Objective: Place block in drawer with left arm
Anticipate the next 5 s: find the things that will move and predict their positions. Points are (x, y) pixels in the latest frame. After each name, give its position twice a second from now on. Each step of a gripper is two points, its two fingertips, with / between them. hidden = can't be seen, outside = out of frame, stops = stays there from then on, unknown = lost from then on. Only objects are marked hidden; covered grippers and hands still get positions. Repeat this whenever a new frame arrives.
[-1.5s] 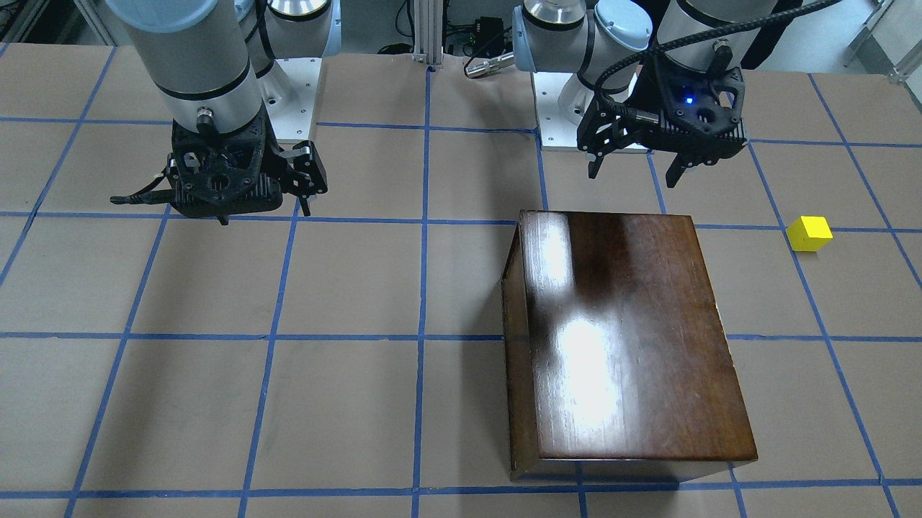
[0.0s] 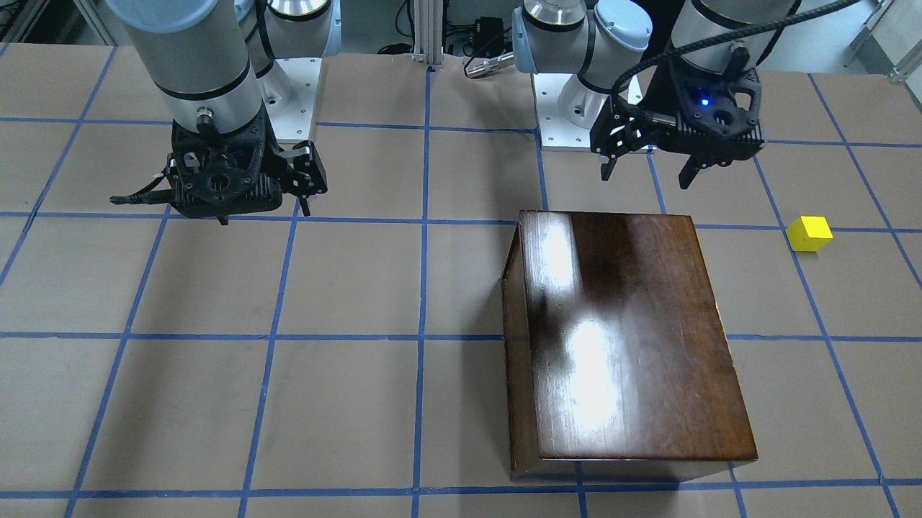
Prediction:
robot's left gripper: (679, 185)/(608, 177) (747, 232)/(681, 220) (785, 277)/(727, 261) (816, 295)/(767, 282) (836, 292)/(790, 283) (827, 302)/(783, 293) (791, 322)/(755, 312) (762, 332)/(730, 321) (747, 339)/(716, 325) (735, 345)/(704, 330) (734, 349)/(702, 334)

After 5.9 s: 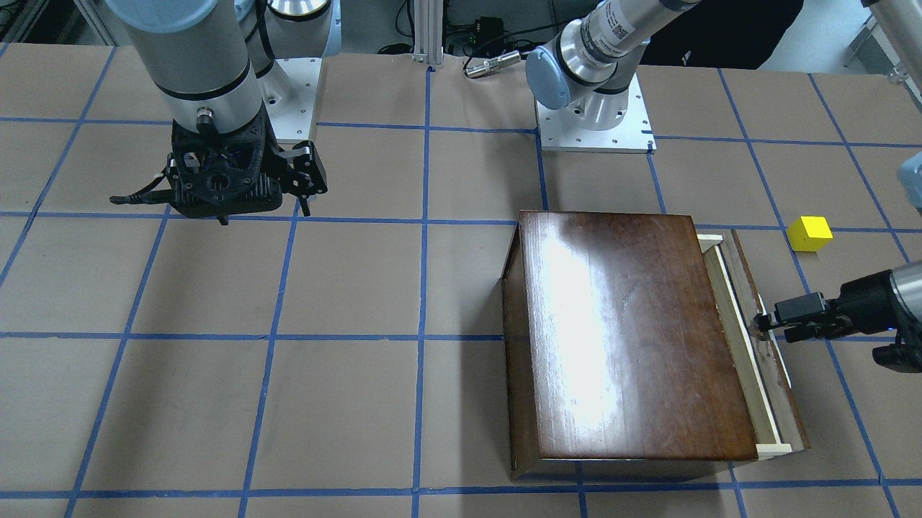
light wooden drawer with dark front: (673, 344) (686, 344) (700, 344) stops
robot's left gripper: (781, 336)/(752, 326) (808, 325)/(780, 317) (817, 320)/(789, 312) (841, 308)/(809, 301) (886, 262)/(845, 253) (883, 210)/(836, 205) (811, 176)/(754, 178) (709, 176)/(646, 181) (670, 194)/(604, 198) (675, 198)/(607, 200) (748, 200)/(680, 199)

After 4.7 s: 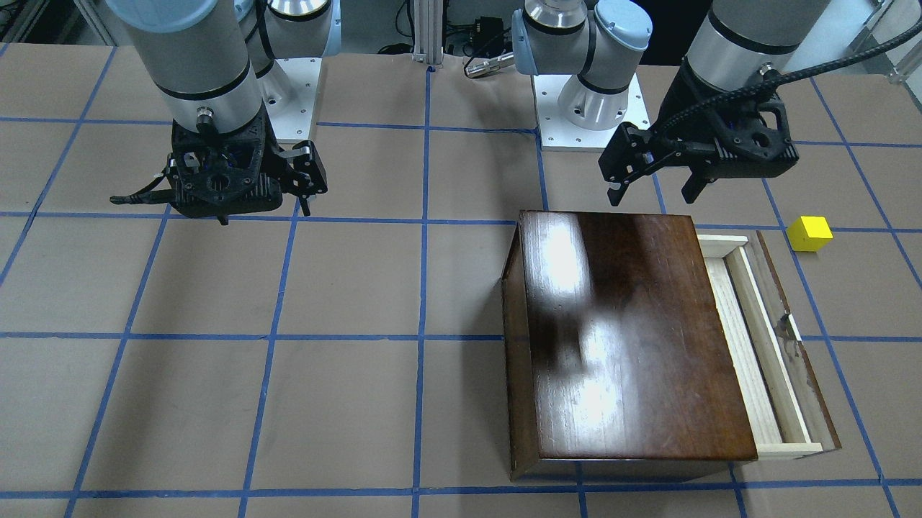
robot's left gripper: (686, 199)/(618, 201) (794, 196)/(729, 194) (869, 188)/(812, 181) (887, 186)/(835, 178) (880, 202)/(832, 175) (869, 215)/(838, 173) (845, 224)/(828, 182) (825, 228)/(810, 189) (817, 239)/(803, 201) (813, 246)/(800, 209) (812, 249)/(799, 214)

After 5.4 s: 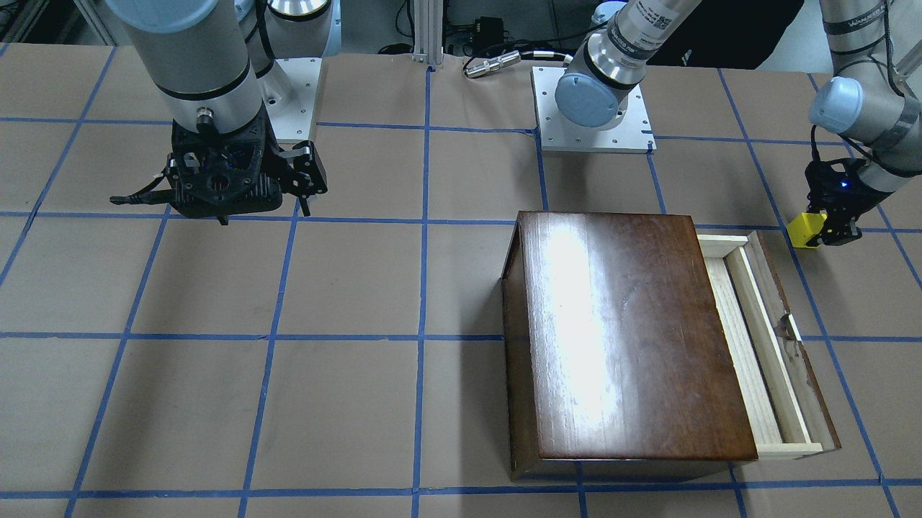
yellow block: (808, 229) (842, 226) (883, 223) (865, 238) (817, 262) (782, 288) (746, 313) (740, 322) stops
robot's left gripper: (809, 244)/(802, 224) (846, 241)/(836, 219) (892, 240)/(878, 215) (896, 249)/(879, 219) (818, 283)/(802, 251) (765, 313)/(751, 281) (742, 333)/(730, 302) (749, 341)/(729, 293) (745, 299)/(718, 243) (726, 228)/(685, 177) (684, 202)/(627, 165)

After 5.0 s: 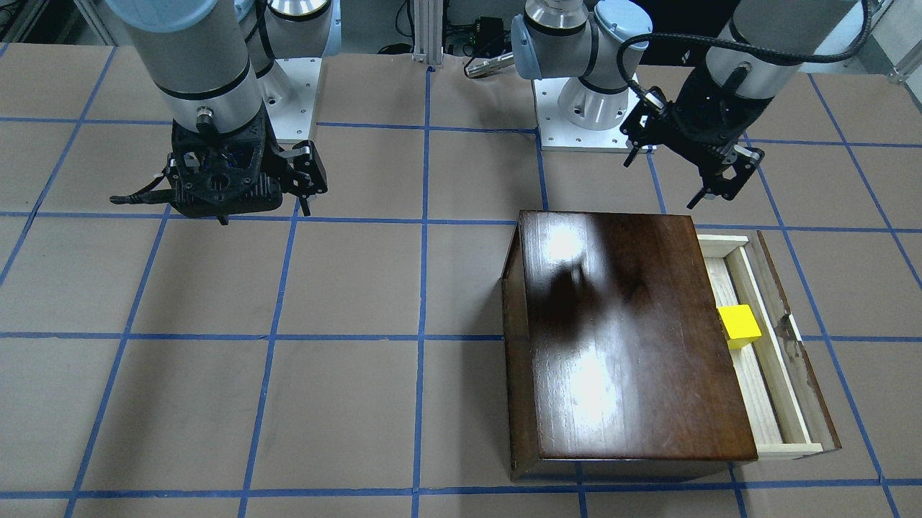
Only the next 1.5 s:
robot's left gripper: (687, 203)/(629, 165) (641, 185)/(575, 167) (637, 174)/(570, 170) (644, 171)/(576, 170)

